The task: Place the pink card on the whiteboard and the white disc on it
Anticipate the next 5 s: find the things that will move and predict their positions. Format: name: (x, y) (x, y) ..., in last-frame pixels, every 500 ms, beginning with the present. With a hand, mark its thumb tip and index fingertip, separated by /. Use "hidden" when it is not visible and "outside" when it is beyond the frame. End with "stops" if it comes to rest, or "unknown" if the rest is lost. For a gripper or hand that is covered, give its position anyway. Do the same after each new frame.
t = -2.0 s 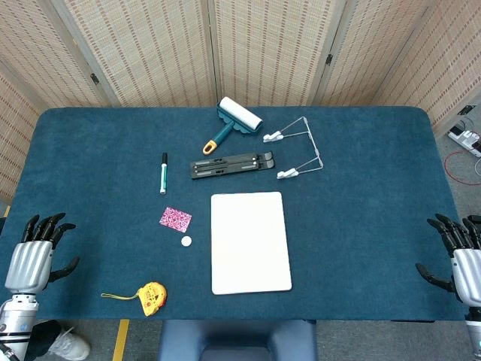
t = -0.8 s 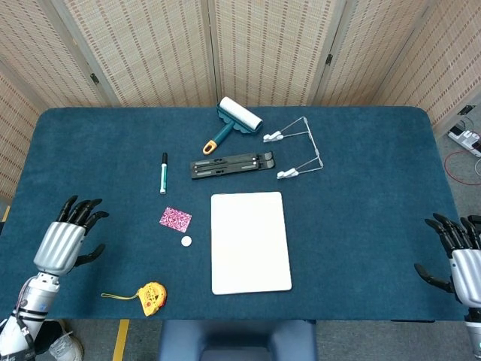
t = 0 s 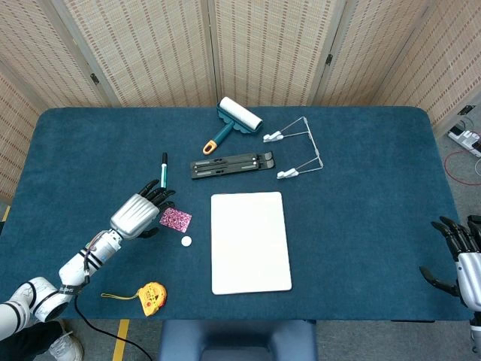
pink patterned card: (175, 220) (175, 220) (175, 220) (175, 220) (176, 220) (176, 220) (174, 218) (194, 218) (228, 231) (240, 234) (240, 235)
left robot hand: (158, 229)/(174, 205) (166, 229)/(184, 206) (168, 228)/(185, 207) (170, 228)/(185, 208) (171, 227)/(184, 209) (171, 227)/(184, 209) (170, 225)/(182, 206) (187, 225)/(202, 206) (223, 234)/(239, 219) (234, 237)/(251, 220) (213, 239)/(231, 218)
right robot hand: (420, 267)/(431, 223) (421, 266)/(432, 222) (423, 267)/(435, 223) (425, 268)/(437, 223) (426, 269)/(439, 224) stops

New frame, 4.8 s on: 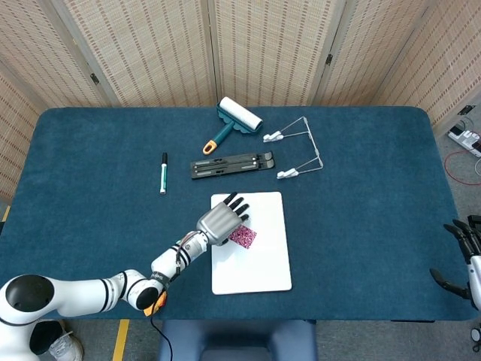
small white disc: hidden (186, 241) (186, 241) (186, 241) (187, 241) (187, 240) (187, 240) (202, 236) (226, 236) (240, 236) (242, 236)
left robot hand: (228, 239)/(248, 217) (189, 240)/(206, 218) (186, 242)/(200, 223) (184, 244)/(196, 227) (185, 243)/(198, 228) (185, 243)/(198, 227) (185, 243)/(198, 227) (199, 240)/(212, 224) (224, 239)/(237, 223) (238, 241)/(254, 223) (239, 241)/(259, 218)

